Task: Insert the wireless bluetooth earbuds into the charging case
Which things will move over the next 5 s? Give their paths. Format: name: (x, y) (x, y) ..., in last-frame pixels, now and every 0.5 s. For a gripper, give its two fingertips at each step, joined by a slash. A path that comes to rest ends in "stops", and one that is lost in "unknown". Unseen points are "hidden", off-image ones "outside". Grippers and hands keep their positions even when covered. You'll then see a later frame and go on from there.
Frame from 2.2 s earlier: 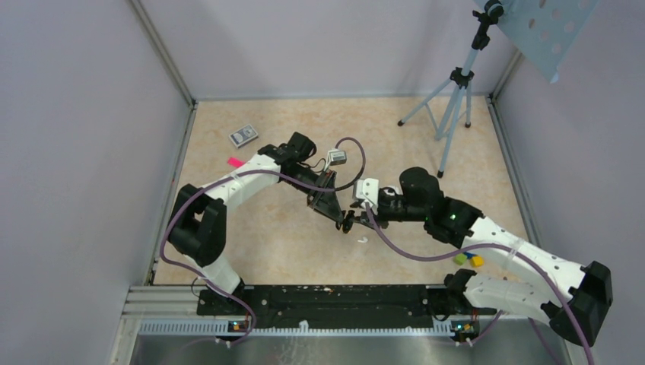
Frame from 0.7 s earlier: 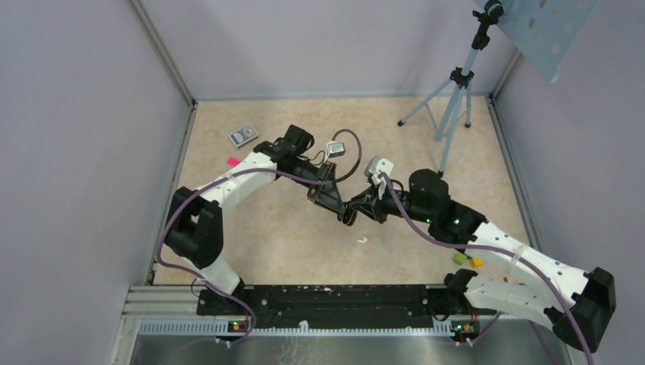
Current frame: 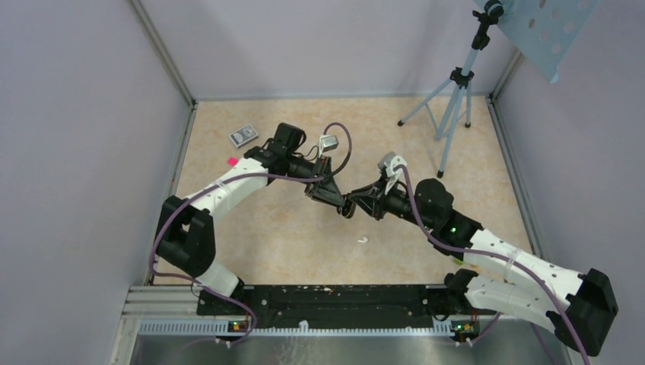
black charging case: (348, 207) (346, 202) (345, 199) (344, 197) (344, 195) (346, 195) (356, 181) (356, 160) (346, 159) (340, 163) (340, 163)
robot's left gripper: (343, 204)/(345, 203) (343, 200)/(345, 198) (343, 196)/(344, 194) (342, 195)/(344, 193) (341, 194)/(343, 192) (342, 195)/(344, 194) (348, 190)/(350, 188) (355, 157)/(356, 155) (342, 159)/(343, 157) (334, 166)/(340, 159) (311, 140)/(329, 138)
robot's right gripper: (349, 195)/(350, 193) (351, 192)/(352, 190) (352, 190)/(354, 189) (351, 189)/(352, 189) (346, 190)/(348, 190) (347, 193)/(359, 190) (378, 175)/(392, 175) (400, 180)/(415, 182) (403, 182)/(418, 185) (400, 182)/(415, 186) (385, 181)/(413, 187)

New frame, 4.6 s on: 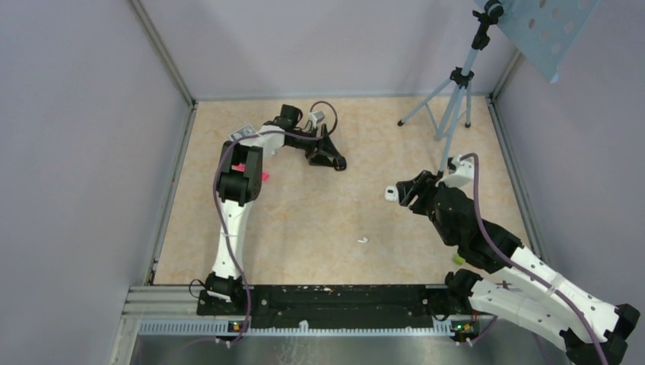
white charging case: (391, 193) (391, 193) (391, 193) (391, 193) (389, 193) (377, 200) (366, 206) hidden (335, 203) hidden hidden
robot's left gripper: (332, 165)/(341, 157) (304, 136)/(323, 135) (287, 185)/(309, 181) (289, 185)/(310, 181) (289, 193)/(310, 188) (293, 196)/(313, 191) (302, 209)/(321, 201) (311, 212)/(324, 200) (319, 206)/(327, 195) (332, 207)/(338, 201) (334, 206)/(337, 204)
robot's right gripper: (399, 182)/(414, 186) (388, 178)/(417, 185) (389, 195)/(410, 199) (384, 194)/(402, 196) (381, 189)/(395, 191) (370, 199)/(383, 199) (355, 213)/(367, 212) (338, 210)/(349, 206) (331, 210)/(341, 206) (329, 210)/(339, 205) (326, 210)/(340, 203)

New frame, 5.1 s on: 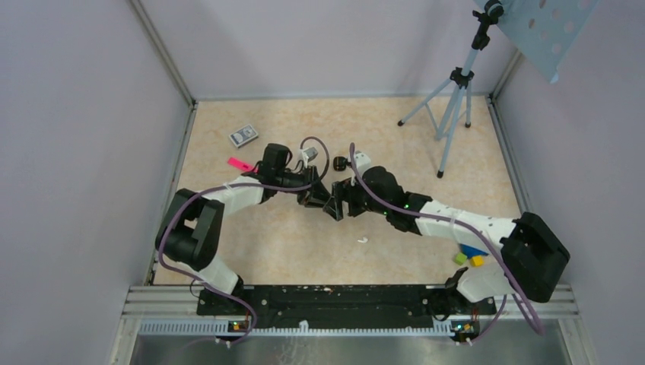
white charging case: hidden (337, 200) (336, 196) (334, 195) (333, 195) (332, 195) (341, 189) (369, 189) (408, 201) (411, 205) (410, 206)
robot's left gripper: (335, 205)/(337, 203) (335, 199)/(336, 198) (336, 195)/(336, 194) (334, 194)/(333, 193) (331, 194)/(330, 194) (330, 188)/(326, 188) (312, 172)/(316, 170) (323, 206)/(340, 207) (349, 226)/(365, 237) (361, 230)/(369, 238) (364, 236)/(369, 243)
robot's right gripper: (324, 208)/(343, 199) (342, 189)/(358, 186) (341, 194)/(347, 195) (337, 193)/(337, 193) (336, 193)/(335, 193) (336, 191)/(335, 191) (342, 187)/(341, 187) (379, 190)/(380, 191) (412, 199)/(413, 200) stops

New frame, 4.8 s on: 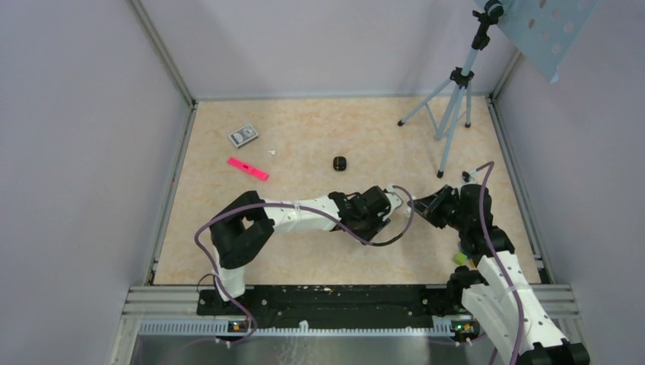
white charging case: (410, 206) (410, 206) (410, 206) (404, 207) (389, 193) (383, 189) stops
robot's left gripper: (363, 232)/(370, 240) (362, 238)/(367, 243) (362, 239)/(365, 242) (362, 210)/(365, 212) (371, 194)/(372, 194) (373, 187)/(374, 188) (377, 182)/(378, 183) (378, 180)/(378, 180) (380, 186)/(380, 186) stops
robot's right gripper: (412, 204)/(413, 205) (411, 204)/(412, 205) (411, 204)/(412, 205) (406, 205)/(408, 206) (391, 191)/(392, 192) (386, 185)/(386, 186) (384, 187)/(384, 188) (384, 186)/(384, 187) stops

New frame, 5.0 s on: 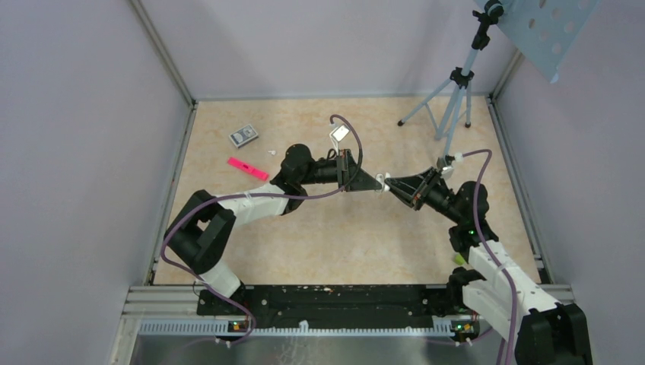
white earbud: (382, 187) (382, 187) (382, 188) (380, 188) (380, 188) (379, 188) (378, 193) (377, 198) stops
robot's left gripper: (381, 185)/(382, 185) (381, 183)/(382, 184) (381, 185)/(382, 185) (379, 184)/(380, 185) (378, 182)/(381, 184) (373, 177)/(379, 181) (324, 153)/(336, 153) (272, 165)/(287, 162) (271, 153)/(283, 153) stops

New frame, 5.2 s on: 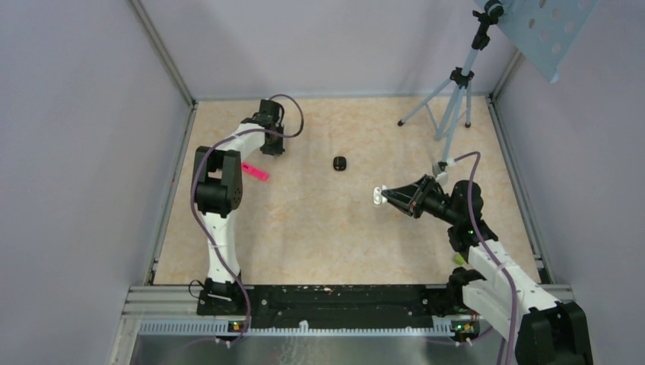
white earbud: (273, 155) (276, 159) (283, 165) hidden (284, 166) stops
robot's left gripper: (273, 154)/(278, 155) (277, 158)/(280, 158) (291, 168)/(294, 168) (284, 154)/(301, 157) (281, 161)/(293, 167) (284, 163)/(293, 167) (286, 164)/(292, 166) stops

